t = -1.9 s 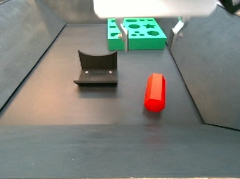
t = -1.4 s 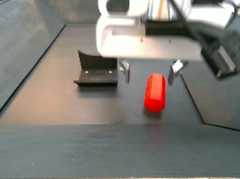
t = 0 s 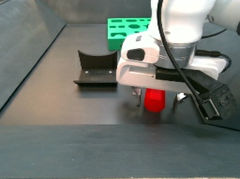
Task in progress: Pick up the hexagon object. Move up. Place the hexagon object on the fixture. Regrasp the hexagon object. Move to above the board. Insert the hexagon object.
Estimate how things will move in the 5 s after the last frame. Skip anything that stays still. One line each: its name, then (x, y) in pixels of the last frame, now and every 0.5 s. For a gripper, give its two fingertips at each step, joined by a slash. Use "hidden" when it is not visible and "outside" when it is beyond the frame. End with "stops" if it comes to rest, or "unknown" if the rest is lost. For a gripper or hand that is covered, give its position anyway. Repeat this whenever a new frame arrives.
red hexagonal prism: (155, 92) (156, 92) (158, 92) (160, 84) (163, 72) (159, 52) (155, 31) (147, 11) (129, 3) (116, 4) (104, 10)
gripper: (140, 103)/(172, 107) (149, 104)/(163, 106) (149, 102)/(163, 104) (151, 97)/(166, 99) (153, 85)/(169, 87) (157, 66)/(175, 68) (163, 44)/(183, 47) (136, 23)/(154, 25) (119, 12)/(136, 14) (107, 8)/(123, 10) (95, 23)/(111, 24)

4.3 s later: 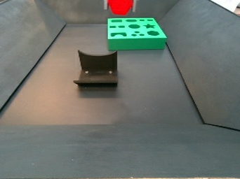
red hexagonal prism: (120, 1) (109, 9) (96, 11) (97, 27) hidden (97, 62) stops
gripper: (112, 9)/(129, 11) (100, 22)/(116, 23) (88, 23)/(104, 23) (89, 31)/(104, 31) (91, 55)/(104, 55) (91, 73)/(103, 73) (83, 73)/(110, 72) (80, 57)/(108, 57) (77, 39)/(108, 38) (78, 8)/(110, 5) (79, 7)/(110, 4)

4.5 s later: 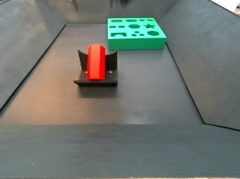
red hexagonal prism: (96, 62) (96, 62) (96, 62) (96, 62) (96, 62) (96, 62) (96, 62) (96, 62) (96, 62) (98, 62) (95, 46)
gripper: (78, 8)/(110, 5) (79, 7)/(110, 4) (78, 8)/(110, 5) (79, 7)/(111, 5) (78, 5)/(112, 4) (79, 9)/(112, 7) (84, 36)/(114, 33) (86, 54)/(113, 51) (85, 61)/(112, 59) (93, 60)/(105, 59) (89, 45)/(102, 44)

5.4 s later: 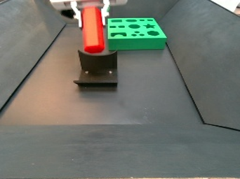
red hexagonal prism: (93, 30) (90, 7) (89, 0) hidden hidden hidden hidden hidden hidden (139, 0) (144, 2)
gripper: (87, 28)/(101, 27) (83, 2)/(99, 2) outside outside outside outside outside outside outside outside outside

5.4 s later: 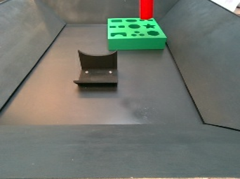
red hexagonal prism: (147, 4) (150, 9) (153, 14) (155, 18) (156, 20) (158, 20) (159, 20) (158, 20) stops
gripper: outside (145, 3)/(155, 3) (148, 9)/(158, 9) (150, 14)/(160, 14) (151, 16)/(160, 16) stops

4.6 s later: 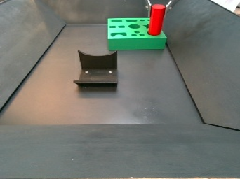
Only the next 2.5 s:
red hexagonal prism: (156, 20) (156, 20) (156, 21) (157, 22) (157, 25) (158, 28)
gripper: (151, 16)/(161, 16) (152, 16)/(161, 17) (151, 16)/(161, 17) (152, 18)/(161, 19) (153, 22)/(162, 23) (153, 24)/(162, 25)

